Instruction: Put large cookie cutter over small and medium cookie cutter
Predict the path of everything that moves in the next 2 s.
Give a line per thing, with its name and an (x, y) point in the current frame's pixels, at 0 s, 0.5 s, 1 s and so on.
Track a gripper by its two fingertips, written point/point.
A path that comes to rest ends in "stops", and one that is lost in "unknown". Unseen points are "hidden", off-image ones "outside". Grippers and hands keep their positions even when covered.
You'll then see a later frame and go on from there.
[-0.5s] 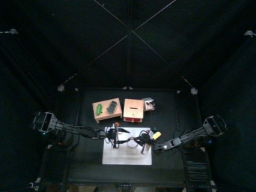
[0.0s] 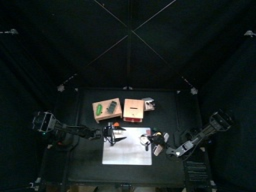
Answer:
large round metal cookie cutter: (145, 140) (157, 145) (157, 147) (157, 149) (158, 150)
robot's right gripper: (147, 140)/(149, 137) (160, 147)/(162, 145) (161, 148)/(163, 146) (160, 149)/(162, 147) (161, 151)/(163, 148)

